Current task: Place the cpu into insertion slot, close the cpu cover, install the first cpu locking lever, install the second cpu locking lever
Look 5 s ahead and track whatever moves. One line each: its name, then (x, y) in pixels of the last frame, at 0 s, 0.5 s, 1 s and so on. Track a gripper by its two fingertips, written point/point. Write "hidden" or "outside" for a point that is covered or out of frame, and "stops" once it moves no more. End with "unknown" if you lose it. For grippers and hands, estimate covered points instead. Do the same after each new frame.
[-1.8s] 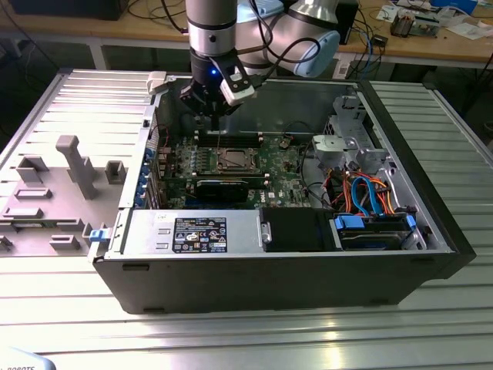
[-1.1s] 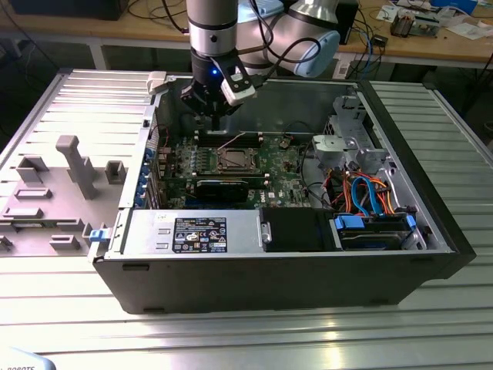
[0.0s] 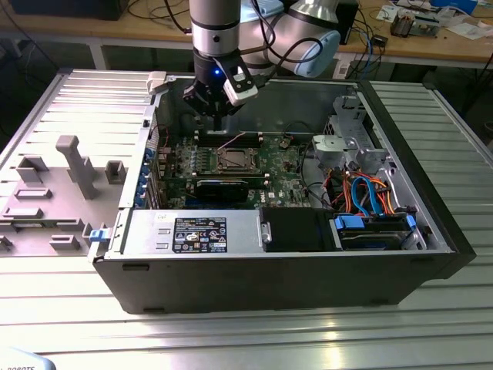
gripper: (218, 128)/(218, 128) (218, 128)/(218, 128) (219, 129)/(219, 129) (220, 129)/(220, 129) (220, 129)/(220, 129) (221, 129)/(220, 129) (228, 131)/(228, 131) (229, 133)/(229, 133) stops

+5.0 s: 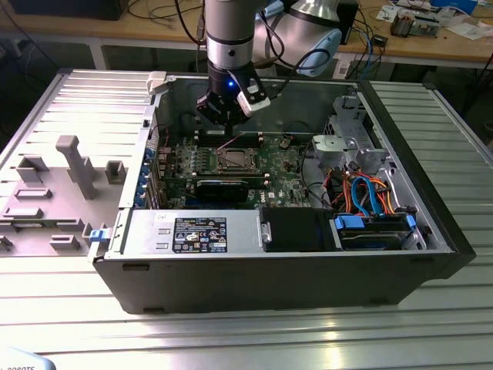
gripper: (229, 136)/(228, 136) (229, 136)/(228, 136) (229, 134)/(228, 134) (229, 134)/(228, 134) (229, 134)/(228, 134) (229, 134)/(228, 134) (231, 135)/(231, 135) (232, 136)/(232, 136) (234, 136)/(234, 136) (236, 138)/(236, 138) (238, 140)/(238, 140)

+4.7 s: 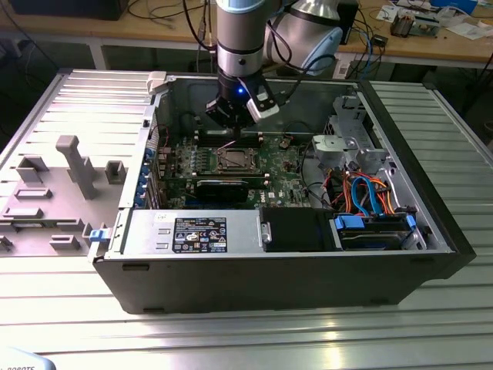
gripper: (237, 139)/(237, 139) (239, 141)/(238, 141) (241, 143)/(240, 143) (242, 146)/(241, 146) stops

